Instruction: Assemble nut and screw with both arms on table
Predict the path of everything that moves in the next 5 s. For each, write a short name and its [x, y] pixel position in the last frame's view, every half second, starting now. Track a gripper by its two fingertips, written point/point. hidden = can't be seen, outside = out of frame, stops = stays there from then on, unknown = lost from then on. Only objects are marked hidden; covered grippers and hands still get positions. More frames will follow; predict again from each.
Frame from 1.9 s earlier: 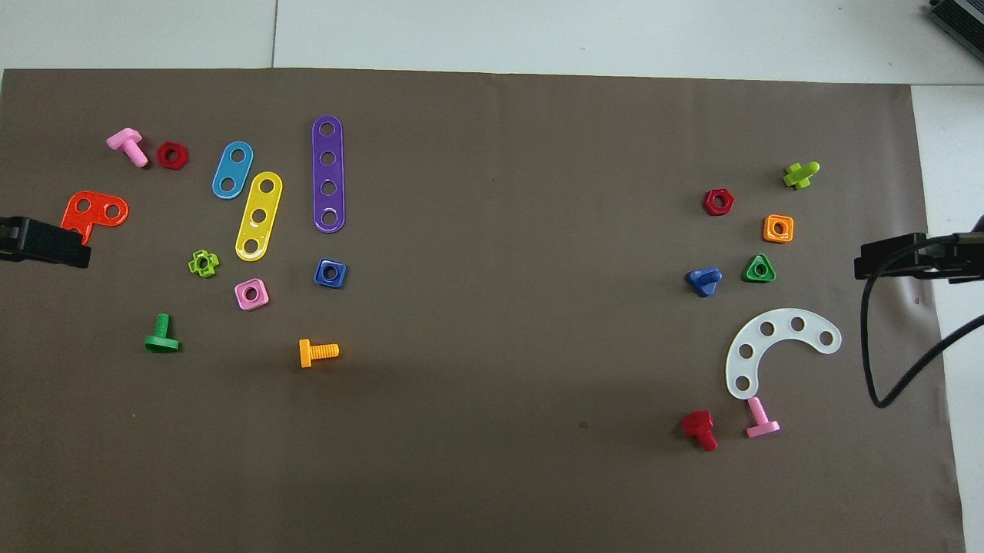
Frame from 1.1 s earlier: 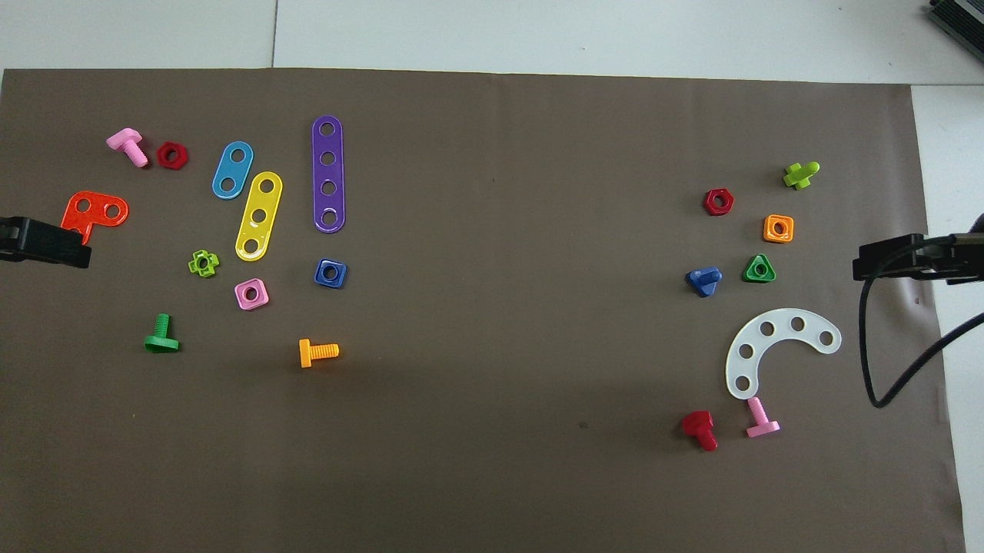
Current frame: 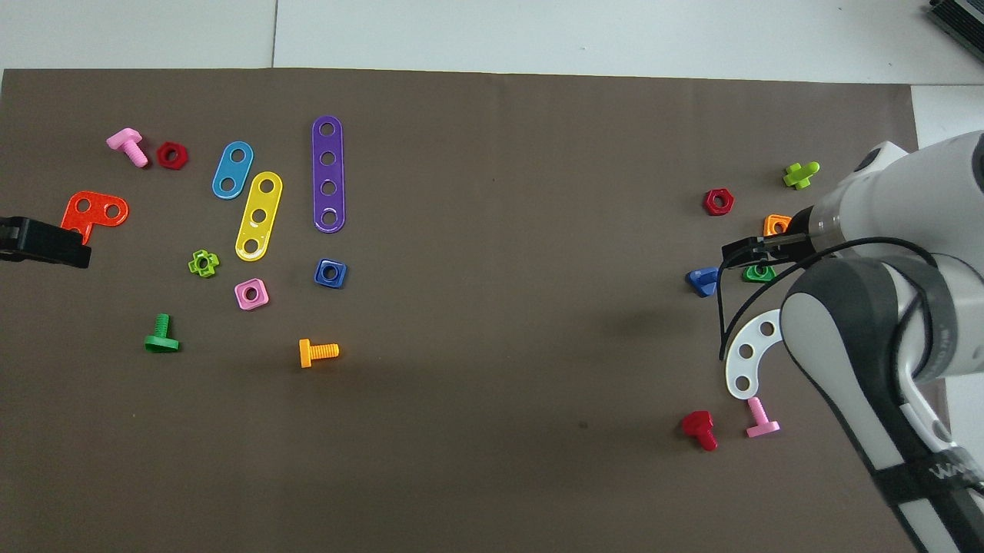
blue triangle-head screw: [704, 281] [704, 281] [704, 281] [704, 281] [704, 281] [704, 281] [704, 281] [704, 278] [692, 269] [618, 260] hidden
robot's right gripper: [798, 253]/[734, 260] [762, 266]/[704, 273] [737, 269]/[684, 278] [735, 274]/[688, 284] [723, 277]/[691, 284] [718, 277]/[692, 282] [711, 278]/[700, 281] [711, 277]/[700, 279] [698, 257]/[687, 258] [641, 247]/[628, 247] [528, 261]/[515, 259]

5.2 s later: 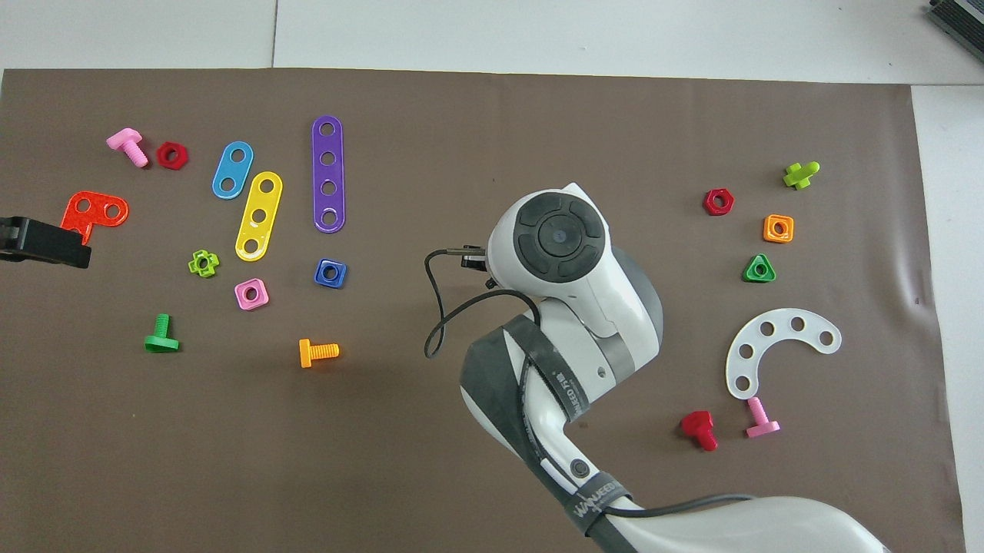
robot's left gripper: [74, 252]/outside [74, 255]/outside [74, 255]/outside [79, 254]/outside [86, 240]/outside [132, 231]/[44, 222] [226, 232]/[152, 224] [284, 238]/[221, 230] [326, 242]/[269, 236] [346, 252]/[293, 247] [345, 259]/[295, 255]
robot's right gripper: [506, 274]/[493, 272] [493, 282]/[482, 281] [498, 290]/[487, 288] [514, 291]/[472, 286] [557, 253]/[499, 239] [666, 221]/[604, 205] [821, 227]/[748, 212] [951, 257]/[867, 246] [958, 269]/[872, 262] [969, 286]/[881, 278] [967, 284]/[880, 277]

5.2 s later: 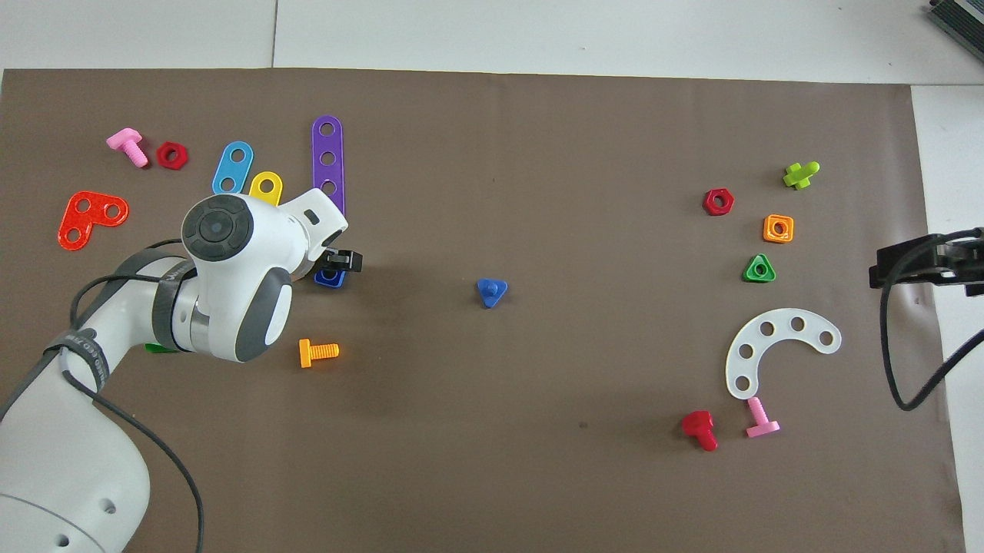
blue square nut: [331, 273] [331, 273] [331, 274] [323, 257] [357, 247] [420, 252] hidden hidden hidden hidden hidden
robot's left gripper: [345, 260]/[295, 255] [350, 263]/[309, 260] [346, 267]/[307, 264] [332, 250]/[304, 249] [357, 229]/[327, 230] [440, 241]/[410, 244] [487, 260]/[458, 263] [495, 256]/[466, 259] [507, 273]/[479, 275] [503, 279]/[476, 281] [510, 279]/[468, 281]

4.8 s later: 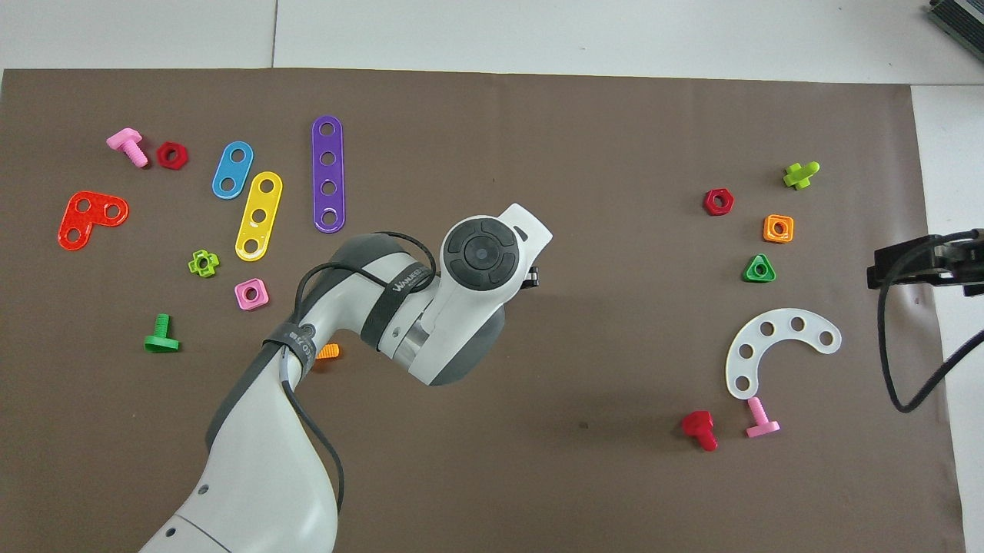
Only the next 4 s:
robot's left gripper: [503, 279]/[476, 281] [515, 276]/[460, 280] [487, 260]/[429, 264] [378, 237]/[315, 238] [247, 233]/[176, 232] [127, 219]/[39, 215] [72, 229]/outside [78, 241]/outside [82, 246]/outside

